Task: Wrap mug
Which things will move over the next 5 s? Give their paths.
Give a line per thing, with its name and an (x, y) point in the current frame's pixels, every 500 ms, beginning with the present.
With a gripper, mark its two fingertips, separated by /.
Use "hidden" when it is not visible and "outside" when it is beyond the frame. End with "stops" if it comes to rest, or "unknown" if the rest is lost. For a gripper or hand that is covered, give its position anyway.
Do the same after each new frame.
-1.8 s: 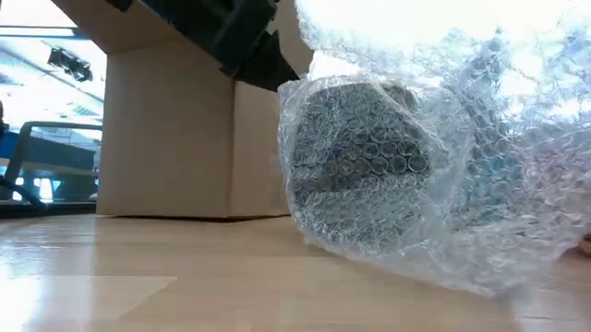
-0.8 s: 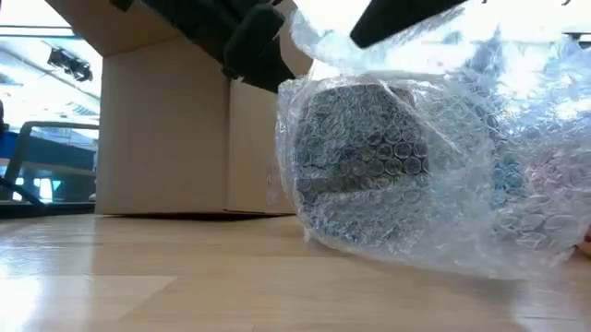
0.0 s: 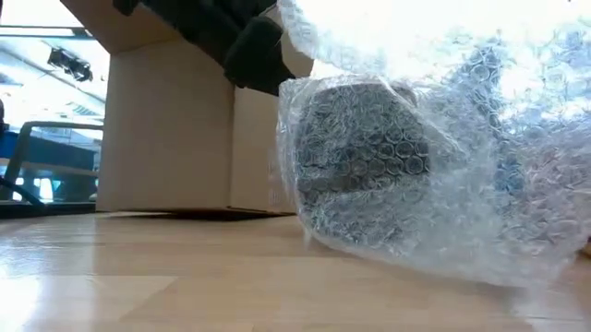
bubble wrap sheet: (437, 138) (437, 138) (437, 137) (432, 143) (428, 148) (431, 152) (437, 156) (443, 160) (443, 160) (440, 156) (437, 151)
left gripper: (305, 103)/(309, 97) (305, 103)/(309, 96) (305, 102)/(309, 96) (305, 103)/(309, 96) (305, 103)/(309, 97) (308, 95)/(312, 88) (311, 85)/(316, 77) (315, 75)/(319, 66) (307, 69)/(312, 61) stops

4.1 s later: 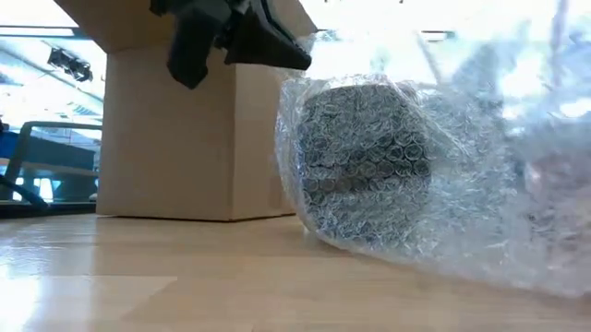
dark mug: (364, 166) (364, 166) (365, 165) (366, 165) (356, 163) (346, 164) (341, 165) (340, 165) (340, 164) (340, 163) (373, 162)
bubble wrap sheet: (443, 160) (440, 155) (436, 150) (432, 146) (418, 140) (410, 147) (406, 151) (404, 154) (404, 157) (403, 159) (419, 160)
left gripper: (306, 68)/(310, 60) (306, 69)/(310, 61) (306, 69)/(310, 61) (306, 70)/(310, 62) (298, 43)/(303, 32) (318, 58)/(324, 49) (346, 63)/(351, 53) (329, 65)/(329, 45) (288, 84)/(278, 50) (247, 103)/(228, 55) (288, 142)/(281, 114)
right gripper: outside outside outside (534, 74)/(523, 67) (427, 25)/(419, 20) (364, 20)/(356, 15) (333, 21)/(325, 14) (330, 40)/(322, 33) (344, 72)/(336, 67) (358, 105)/(350, 100) (379, 124)/(372, 118)

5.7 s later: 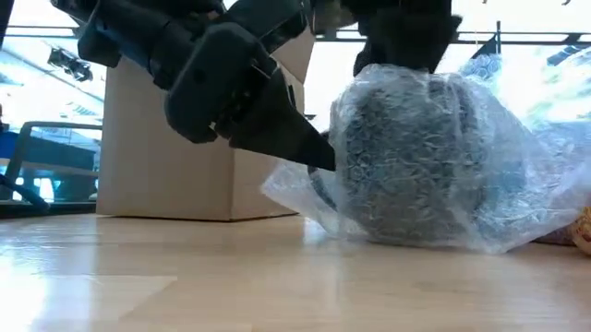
left gripper: (333, 170)/(334, 158) (331, 175)/(331, 163) (332, 175)/(333, 163) (334, 172)/(334, 160) (333, 174)/(334, 162) (335, 174)/(335, 162) (333, 178)/(334, 166) (333, 180)/(333, 168) (333, 180)/(332, 168) (338, 177)/(338, 165) (346, 183)/(347, 171)
right gripper: (404, 108)/(397, 102) (417, 41)/(413, 39) (434, 106)/(426, 101) (424, 113)/(416, 108) (409, 80)/(402, 76) (416, 135)/(407, 129) (442, 88)/(434, 83) (428, 131)/(420, 125) (419, 126)/(411, 121) (429, 121)/(420, 115) (443, 136)/(434, 131)

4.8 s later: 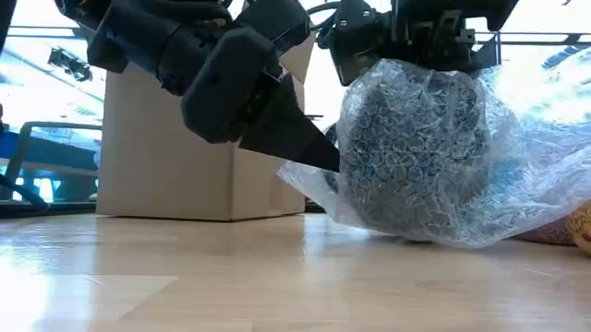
dark mug: (414, 157) (427, 161) (423, 161) (408, 158) (402, 158) (407, 158) (407, 158) (404, 157) (407, 157) (416, 157) (418, 155)
bubble wrap sheet: (447, 151) (457, 153) (428, 153) (371, 152) (356, 153) (369, 155) (368, 155) (370, 153) (377, 153) (387, 153) (391, 153)
cardboard box: (203, 113) (203, 113) (203, 113) (202, 113) (201, 113) (201, 113) (201, 113) (194, 113) stops
left gripper: (345, 173)/(345, 161) (347, 196)/(350, 186) (322, 180)/(328, 172) (278, 138)/(289, 130) (297, 87)/(301, 80) (290, 83)/(295, 76) (293, 36)/(297, 30) outside outside outside outside
right gripper: (428, 152)/(419, 147) (465, 112)/(456, 106) (450, 97)/(440, 91) (400, 98)/(391, 93) (379, 108)/(371, 102) (406, 99)/(398, 93) (373, 41)/(367, 37) (378, 84)/(370, 80) (381, 95)/(373, 90) (402, 94)/(394, 90) (425, 138)/(416, 133)

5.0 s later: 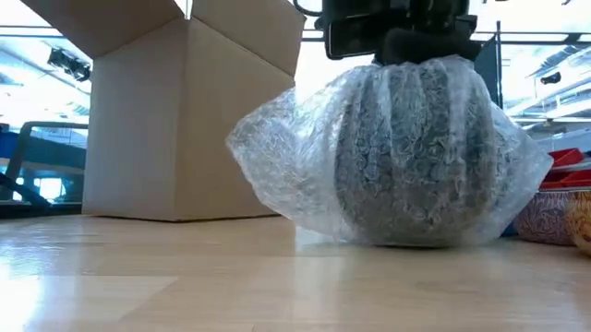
dark mug: (418, 155) (414, 157) (412, 158) (411, 158) (411, 158) (410, 163) (418, 163) (423, 159) (426, 140) (428, 123) hidden
bubble wrap sheet: (391, 153) (385, 154) (384, 153) (383, 153) (383, 153) (400, 159) (420, 159) (430, 155) (429, 136) (428, 119) hidden
cardboard box: (189, 113) (189, 113) (189, 113) (189, 113) (189, 113) (189, 113) (189, 113) (189, 113) (189, 113) (196, 112) (226, 107)
purple patterned bowl: (558, 218) (558, 218) (558, 218) (558, 218) (558, 218) (558, 218) (569, 218) (576, 219) stops
right gripper: (425, 138)/(416, 133) (402, 87)/(393, 82) (405, 95)/(396, 89) outside (433, 39)/(426, 33) (405, 117)/(410, 101) (399, 157)/(398, 133) (402, 155)/(397, 129) (409, 130)/(404, 104) (416, 105)/(410, 81) outside

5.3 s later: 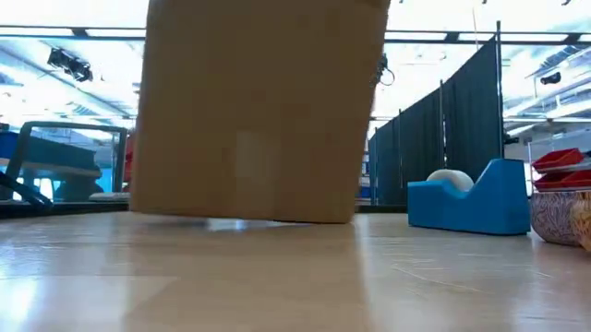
cardboard box: (256, 101) (297, 97) (311, 93) (330, 95) (351, 92) (355, 91) (353, 90) (350, 87) (338, 95) (324, 98) (317, 99)
blue tape dispenser: (469, 198) (469, 198) (469, 198) (469, 198) hidden hidden hidden (500, 198) stops

